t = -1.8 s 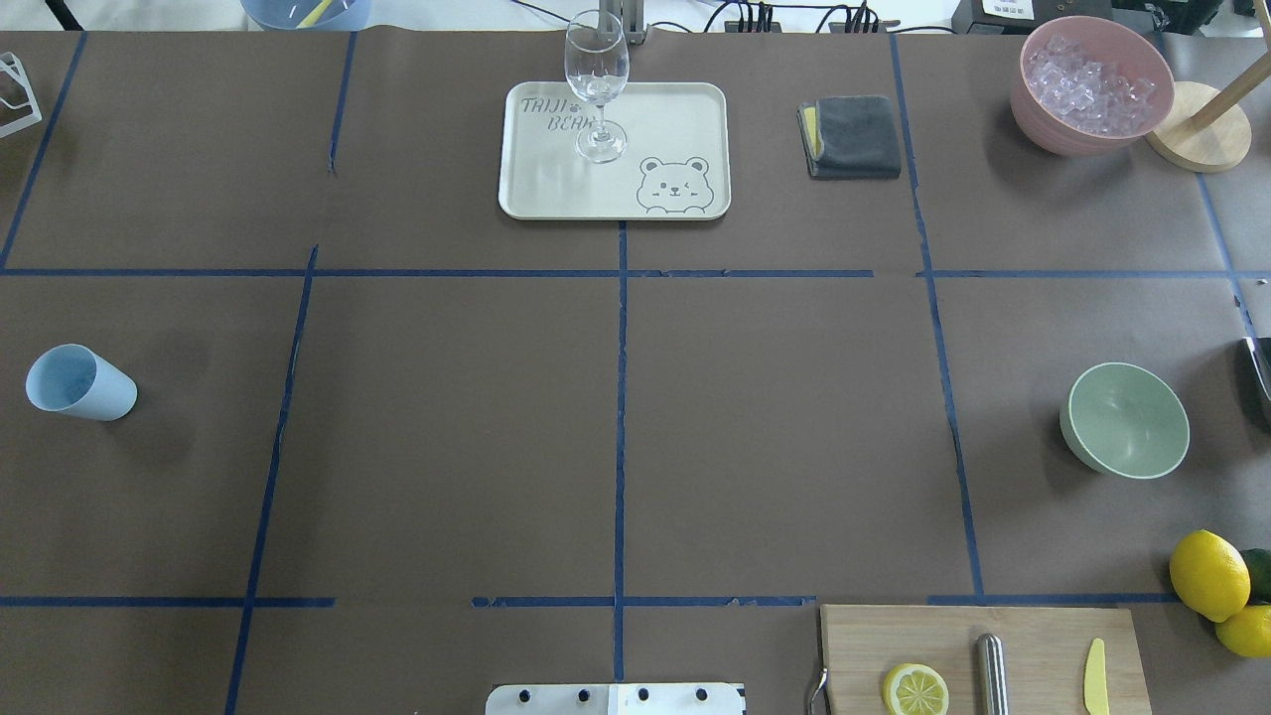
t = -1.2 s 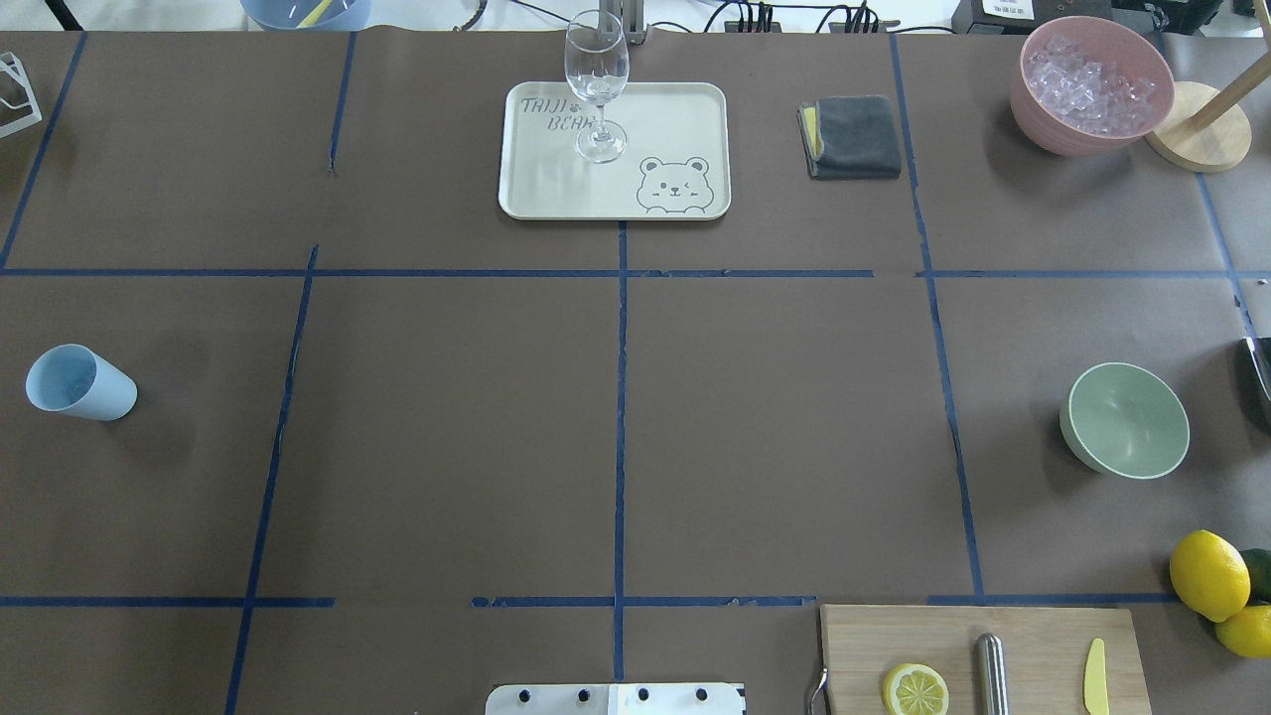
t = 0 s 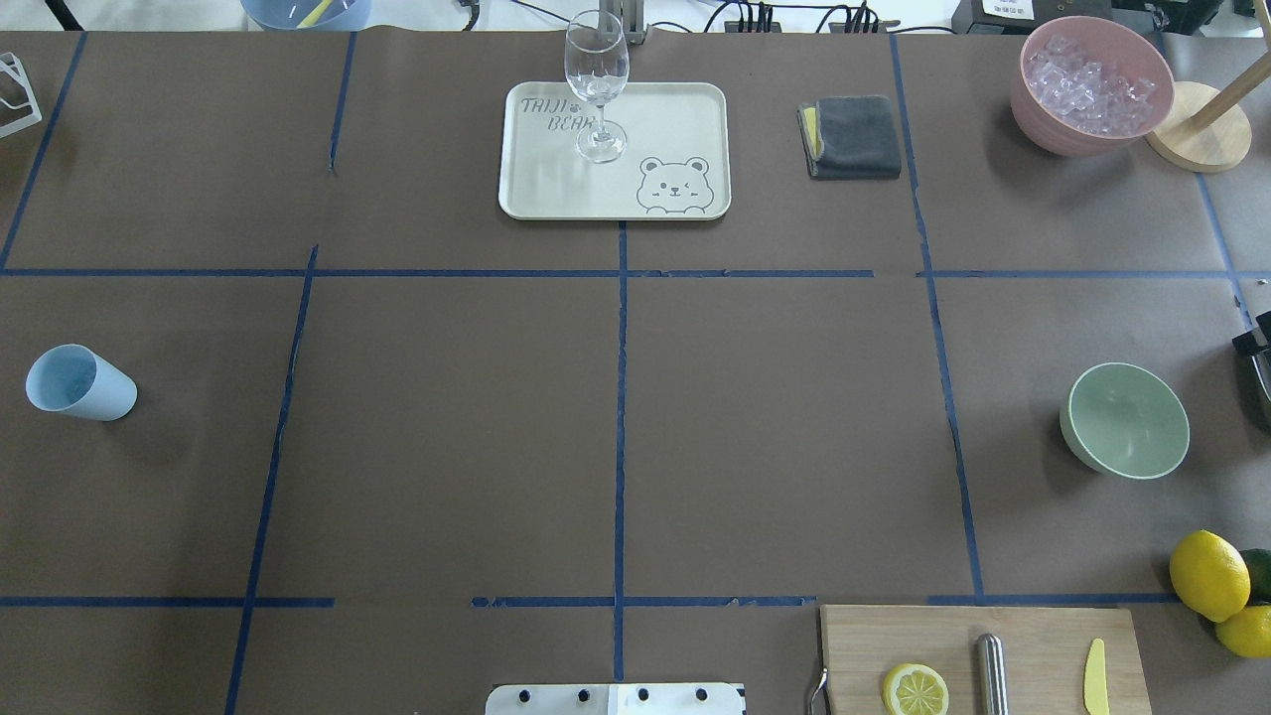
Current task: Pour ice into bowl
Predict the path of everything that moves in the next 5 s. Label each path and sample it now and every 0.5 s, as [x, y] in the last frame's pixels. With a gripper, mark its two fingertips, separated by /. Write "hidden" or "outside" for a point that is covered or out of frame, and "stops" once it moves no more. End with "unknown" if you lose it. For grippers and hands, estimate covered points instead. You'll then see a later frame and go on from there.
green bowl: [1124, 421] [1124, 421] [1124, 421] [1119, 417] [1089, 410] [905, 402] [721, 393] [548, 386] [541, 390] [533, 394] [530, 395]
robot's right gripper: [1249, 348]/outside [1165, 380]/[1230, 383] [1135, 403]/[1199, 409] [1154, 422]/[1184, 424] [1140, 410]/[1143, 410] [1019, 387]/[1021, 387] [792, 389]/[795, 390] [605, 410]/[608, 411] [582, 416]/[585, 417] [568, 408]/[592, 419] [613, 342]/[684, 382]

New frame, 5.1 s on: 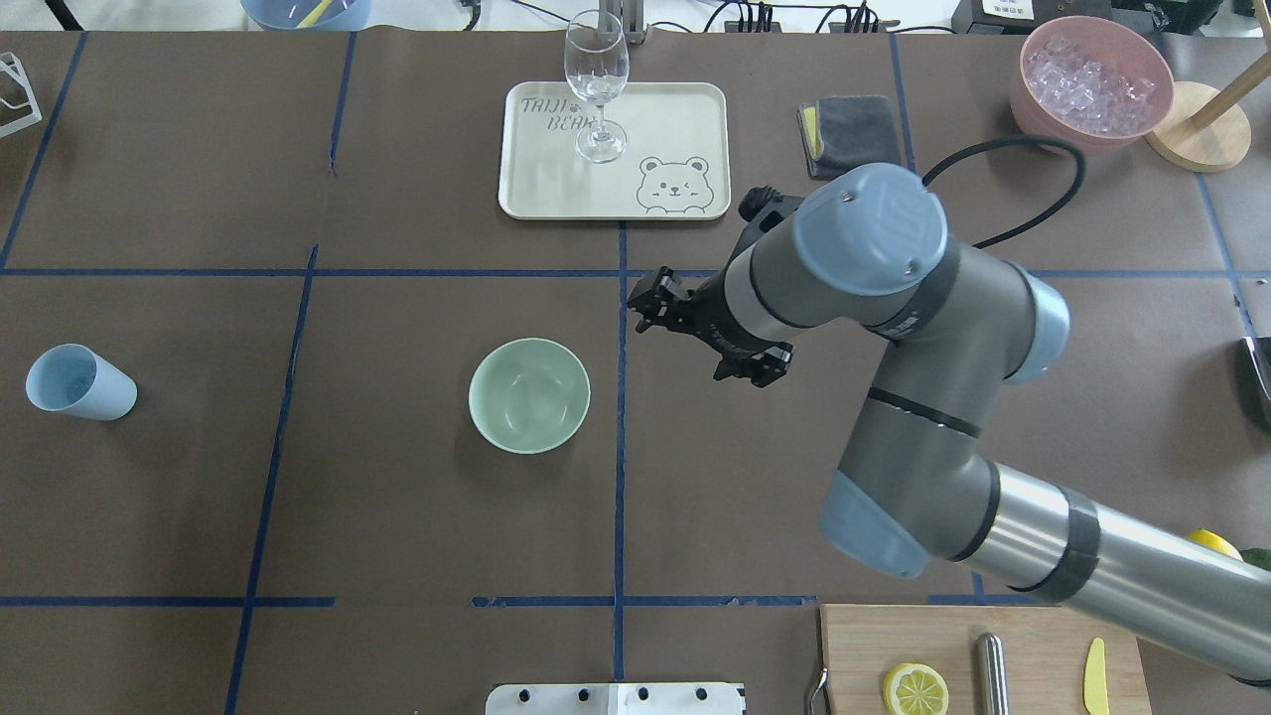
light blue cup: [79, 383] [79, 383] [79, 383] [79, 383] [79, 383] [79, 383] [79, 383] [79, 383] [78, 380] [76, 373] [114, 352]
robot's left gripper: outside outside outside/[54, 375] [3, 435]/[74, 433] [17, 436]/[95, 435] [48, 410]/[126, 408] [74, 411]/[150, 410] [62, 392]/[138, 388] [69, 380]/[143, 374] [73, 369]/[130, 365] [89, 344]/[149, 351]
robot's right gripper: [650, 327]/[721, 370] [762, 301]/[833, 347] [771, 300]/[842, 345] stops

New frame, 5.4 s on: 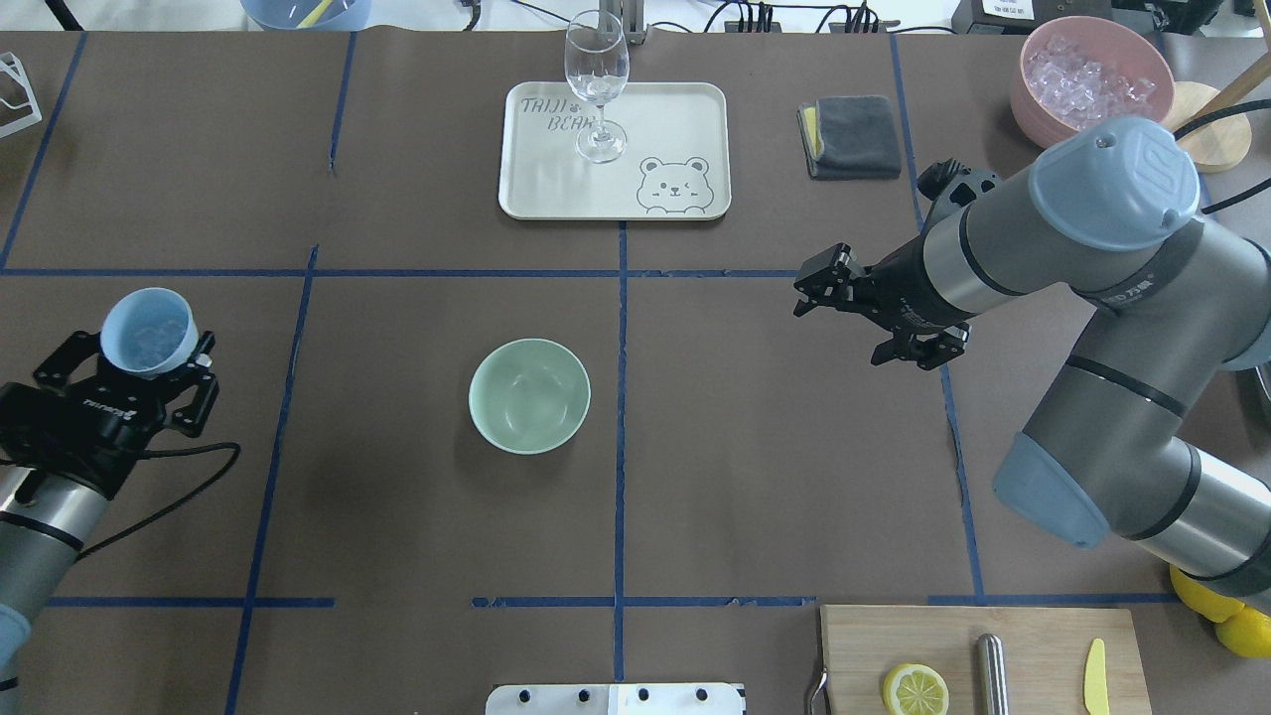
light blue cup: [151, 334] [325, 355] [437, 378] [466, 379] [456, 375] [445, 358] [437, 342] [434, 334] [432, 327] [415, 315] [367, 306]
clear ice cubes: [155, 346] [327, 363] [429, 381] [455, 383] hidden hidden [480, 368] [502, 382] [523, 397] [536, 405] [536, 405]
robot's left gripper: [149, 314]/[212, 335] [324, 328]/[382, 360] [416, 341]/[460, 380] [441, 340]/[465, 382] [432, 327]/[436, 368] [436, 309]/[429, 348] [440, 302]/[425, 340] [438, 299]/[421, 337] [438, 283]/[427, 324] [403, 279]/[427, 323] [329, 294]/[381, 326]
robot's right gripper: [801, 310]/[872, 354] [827, 312]/[897, 354] [827, 314]/[898, 356] [822, 312]/[893, 354] [820, 311]/[892, 353] [822, 311]/[893, 352] [825, 312]/[896, 353] [825, 312]/[896, 353] [823, 312]/[894, 353] stops

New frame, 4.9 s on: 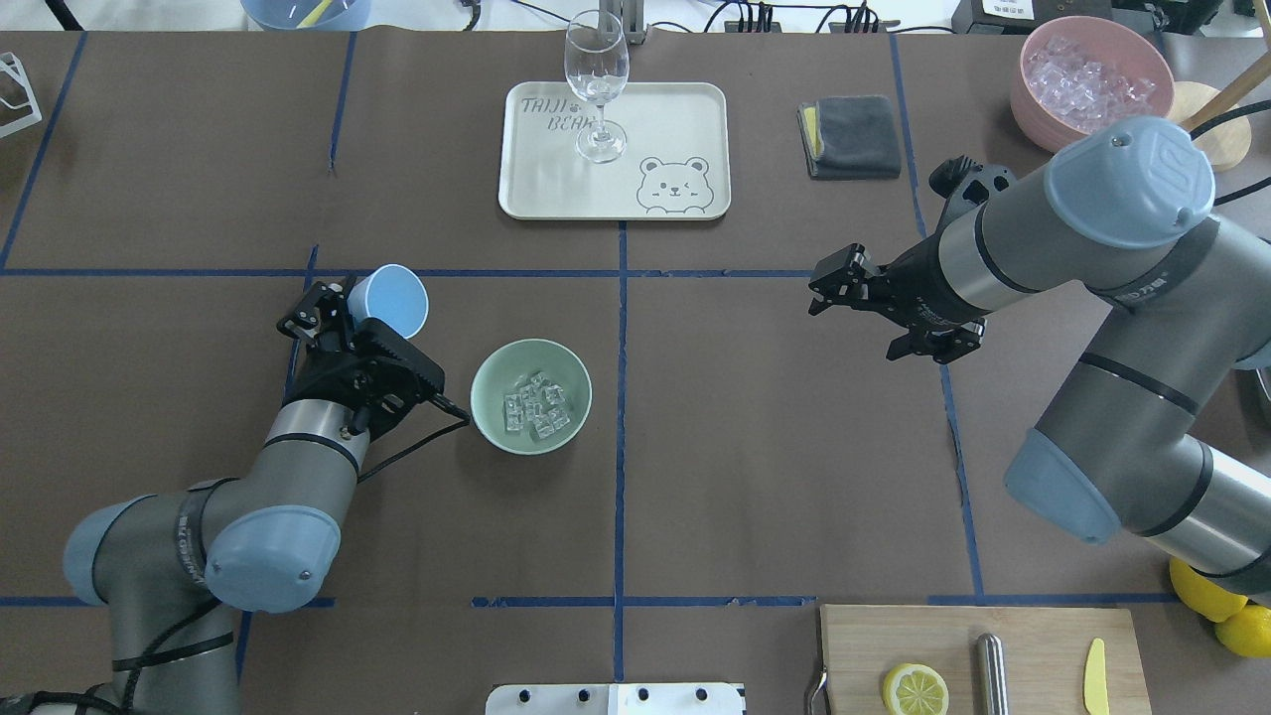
light blue cup: [387, 304] [308, 315] [178, 315] [96, 326] [89, 358] [86, 384] [96, 394] [105, 404] [111, 411] [119, 411] [121, 411]
robot's left gripper: [353, 285]/[398, 323] [265, 324]/[324, 341] [134, 318]/[199, 320] [60, 325]/[124, 321] [79, 371]/[135, 364] [85, 378]/[141, 373] [98, 390]/[153, 384] [95, 400]/[161, 393] [95, 409]/[170, 402] [112, 432]/[185, 428] [113, 447]/[187, 445]
robot's right gripper: [818, 309]/[889, 350] [812, 303]/[883, 344] [810, 299]/[881, 340] [808, 296]/[880, 337] stops

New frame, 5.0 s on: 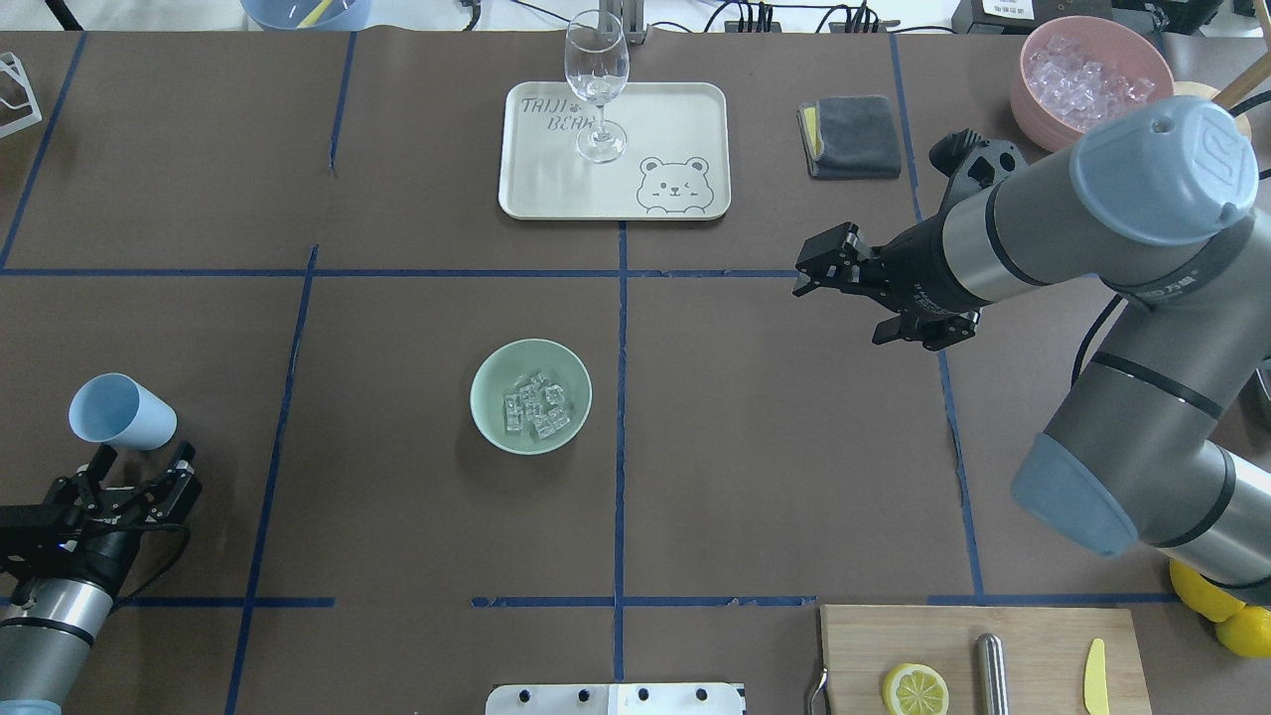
robot's left gripper: [113, 447]/[187, 445] [72, 444]/[146, 443] [34, 454]/[106, 462] outside/[39, 459] outside outside outside outside outside stops
robot's right gripper: [801, 290]/[874, 333] [794, 285]/[867, 330] [785, 281]/[858, 327] [784, 279]/[856, 325] [785, 276]/[858, 323] [786, 275]/[858, 322] [761, 288]/[835, 333] [622, 356]/[696, 393] [549, 368]/[620, 400] [561, 397]/[627, 422] [585, 412]/[594, 416]

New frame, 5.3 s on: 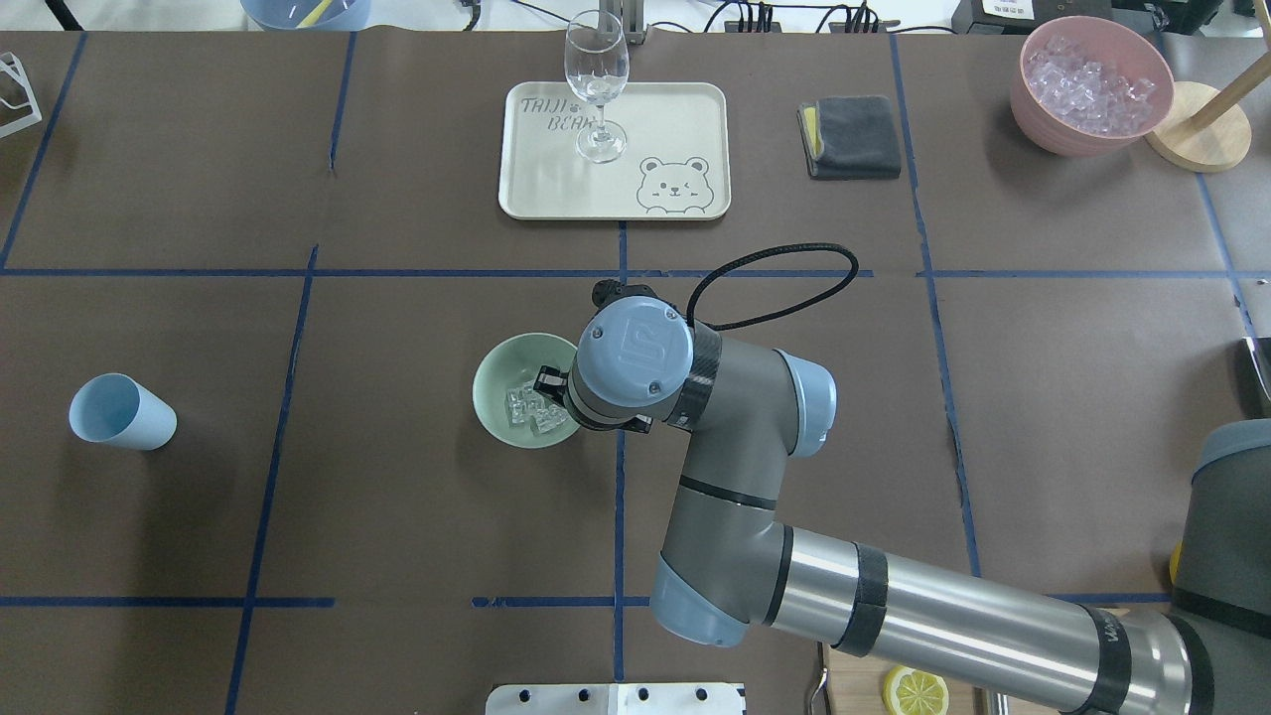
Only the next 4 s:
green bowl: [532, 389] [706, 356] [902, 340] [1022, 344] [1051, 357] [1080, 369] stops
clear ice cubes: [538, 403] [700, 375] [888, 357] [1003, 358] [1031, 371] [1058, 383] stops
robot's right gripper: [600, 403]/[603, 404] [742, 379]/[745, 381] [948, 351]/[952, 352] [1090, 365]/[1093, 366] [1112, 380]/[1115, 380] [1119, 382]/[1122, 382] [1101, 375]/[1138, 382] [1158, 330]/[1225, 335] outside

